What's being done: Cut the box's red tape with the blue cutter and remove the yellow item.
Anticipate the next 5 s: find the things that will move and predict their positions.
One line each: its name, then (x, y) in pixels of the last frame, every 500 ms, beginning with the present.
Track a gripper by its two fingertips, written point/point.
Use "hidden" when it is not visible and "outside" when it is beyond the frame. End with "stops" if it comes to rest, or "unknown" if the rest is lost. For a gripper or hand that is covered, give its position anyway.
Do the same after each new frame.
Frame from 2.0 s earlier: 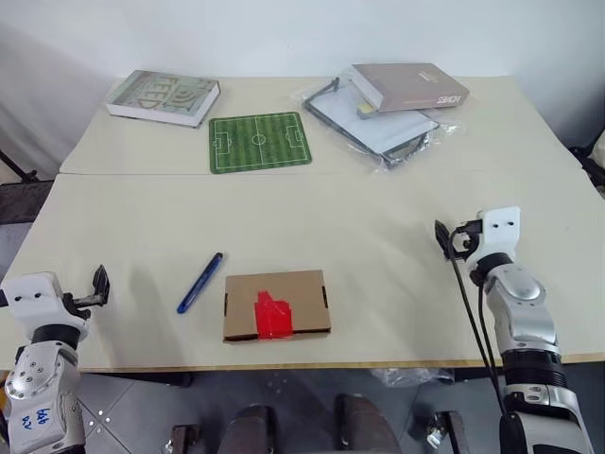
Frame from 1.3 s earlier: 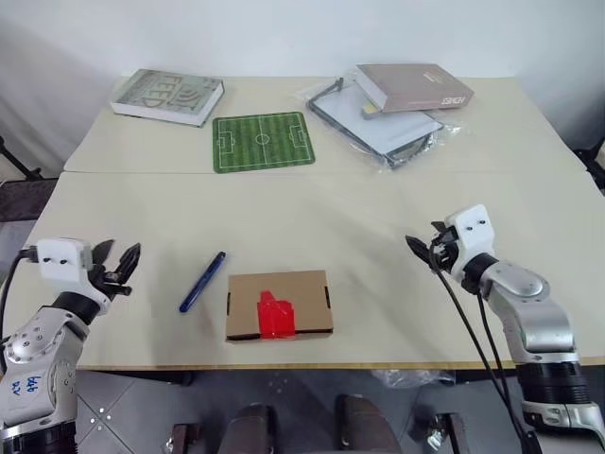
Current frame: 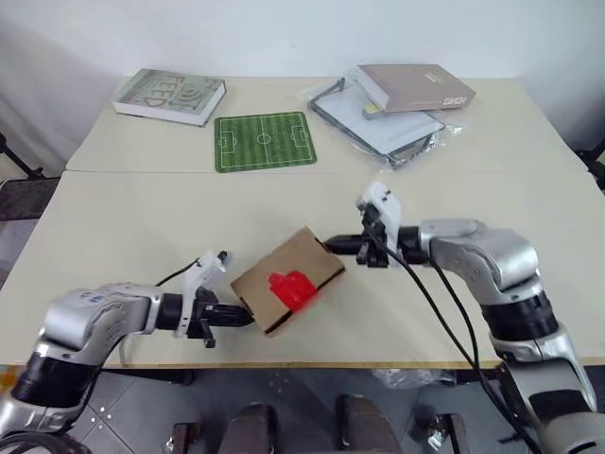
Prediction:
cardboard box with red tape: (288, 281) (298, 259) (298, 259) (313, 268) (315, 267) (317, 267) (329, 282) stops
left gripper: (252, 314)/(254, 320) (268, 305)/(268, 308) (239, 251)/(240, 254) (287, 288)/(288, 292) (281, 261)/(281, 265) (280, 230)/(280, 234) (291, 243)/(291, 247) (251, 203)/(259, 212) (179, 250)/(209, 269) (180, 285)/(204, 298) (181, 292)/(199, 305)
right gripper: (323, 245)/(326, 241) (345, 178)/(349, 175) (359, 245)/(362, 241) (318, 224)/(320, 221) (344, 252)/(346, 248) (358, 286)/(361, 282) (373, 304)/(376, 300) (415, 253)/(427, 240) (365, 236)/(383, 204) (354, 236)/(371, 203) (336, 242)/(350, 206)

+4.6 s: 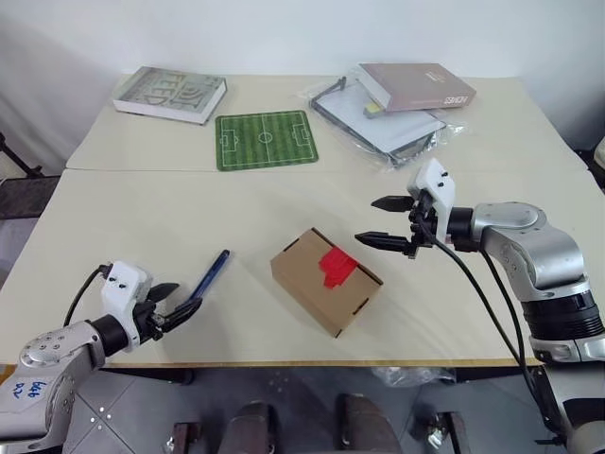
blue cutter: (207, 279) (205, 286) (204, 294) (204, 305) (210, 328) (215, 338) (215, 337) (214, 332) (210, 302) (207, 271) (221, 244)
left gripper: (181, 284)/(203, 299) (181, 294)/(197, 306) (182, 304)/(192, 314) (184, 316)/(189, 324) (193, 338)/(197, 346) (195, 350)/(199, 358) (195, 350)/(200, 358) (196, 343)/(200, 352) (191, 315)/(196, 323) (185, 287)/(192, 293) (200, 257)/(208, 265)
right gripper: (354, 236)/(371, 203) (332, 244)/(345, 207) (309, 251)/(319, 210) (282, 265)/(289, 224) (242, 308)/(238, 282) (238, 322)/(230, 303) (241, 319)/(234, 305) (234, 318)/(229, 306) (239, 283)/(237, 269) (243, 249)/(246, 232) (244, 221)/(253, 207)

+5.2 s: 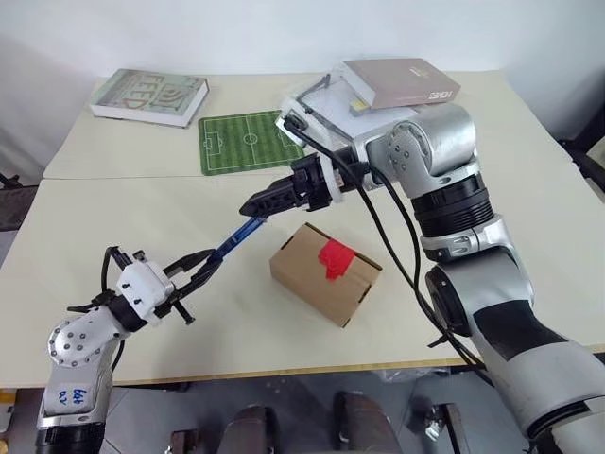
cardboard box with red tape: (326, 274) (326, 274) (326, 274) (326, 274) (331, 273) (331, 273) (336, 273) (340, 272) (342, 273) stops
blue cutter: (236, 239) (249, 236) (251, 234) (251, 232) (266, 207) (313, 193) (339, 205) (366, 217) stops
left gripper: (216, 250)/(223, 258) (226, 246)/(233, 254) (229, 248)/(236, 256) (219, 243)/(233, 258) (177, 256)/(209, 275) (251, 244)/(282, 269) (285, 246)/(301, 261) (318, 249)/(320, 253) (319, 250)/(321, 254) stops
right gripper: (239, 212)/(248, 203) (240, 236)/(244, 229) (246, 237)/(247, 232) (251, 232)/(251, 226) (268, 209)/(268, 203) (317, 197)/(318, 191) (342, 209)/(344, 202) (367, 222)/(371, 214) stops

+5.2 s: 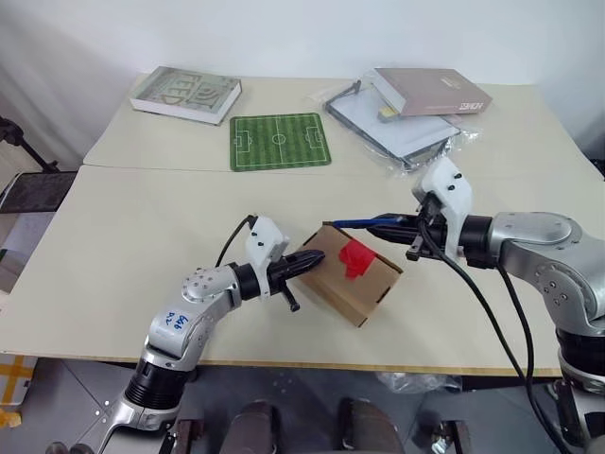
cardboard box with red tape: (347, 274) (351, 275) (351, 275) (351, 276) (351, 278) (351, 279) (350, 285) (348, 288) (344, 288) stops
blue cutter: (367, 223) (375, 222) (382, 219) (385, 232) (389, 236) (394, 242) (401, 251) (400, 254) (396, 255) (394, 262) (410, 282)
left gripper: (323, 252)/(325, 255) (323, 252)/(325, 255) (323, 253)/(325, 256) (323, 252)/(325, 256) (324, 252)/(326, 256) (326, 252)/(328, 255) (327, 253)/(329, 257) (337, 264)/(339, 267) (339, 266)/(340, 270) (327, 263)/(328, 266) (326, 262)/(327, 266)
right gripper: (366, 228)/(371, 219) (375, 228)/(380, 219) (381, 226)/(387, 217) (383, 239)/(390, 230) (388, 243)/(395, 234) (391, 249)/(399, 239) (400, 261)/(410, 248) (400, 264)/(411, 249) (395, 265)/(406, 250) (394, 273)/(406, 257) (408, 293)/(418, 277)

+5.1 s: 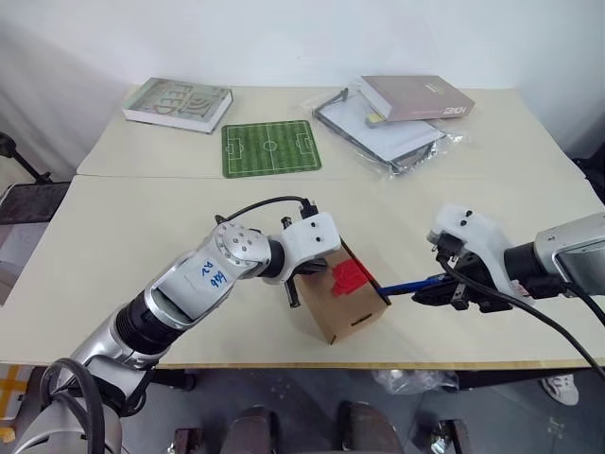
cardboard box with red tape: (340, 288) (345, 288) (348, 282) (348, 278) (349, 278) (346, 278) (337, 275) (333, 273) (333, 273) (337, 274) (343, 275)
blue cutter: (414, 287) (441, 226) (448, 218) (437, 239) (438, 244) hidden hidden hidden hidden hidden hidden
left gripper: (326, 262)/(327, 266) (331, 261)/(332, 265) (330, 238)/(331, 243) (313, 218)/(315, 222) (288, 253)/(289, 256) (290, 268)/(291, 271) (301, 254)/(302, 258) (303, 257)/(304, 261) (312, 253)/(313, 257) (320, 249)/(321, 252) (323, 250)/(324, 253)
right gripper: (411, 298)/(422, 282) (437, 236)/(453, 223) (446, 227)/(457, 220) (440, 253)/(458, 241) (417, 254)/(434, 241) (379, 255)/(382, 250) (365, 263)/(368, 258) (368, 255)/(380, 241) (360, 250)/(384, 229) (363, 257)/(390, 234) (380, 270)/(405, 242)

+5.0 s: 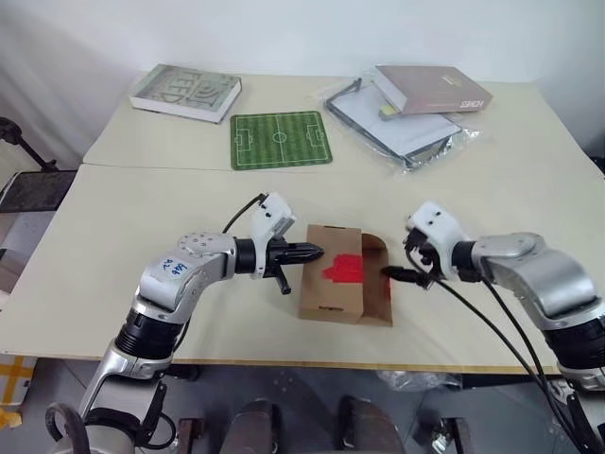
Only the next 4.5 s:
cardboard box with red tape: (343, 275) (344, 276) (344, 276) (341, 275) (337, 274) (338, 274) (345, 270) (356, 262) (362, 249) (360, 240)
left gripper: (323, 250)/(324, 253) (324, 250)/(325, 253) (327, 249)/(328, 253) (326, 249)/(327, 253) (325, 249)/(325, 253) (326, 249)/(327, 253) (330, 248)/(330, 252) (332, 246)/(333, 250) (325, 242)/(326, 246) (312, 245)/(313, 249)
right gripper: (380, 270)/(405, 242) (383, 272)/(402, 242) (373, 264)/(378, 260) (367, 263)/(371, 260) (360, 261)/(365, 259) (356, 266)/(360, 264) (364, 264)/(367, 261) (375, 250)/(378, 247) (379, 230)/(381, 227) (370, 216)/(372, 213)

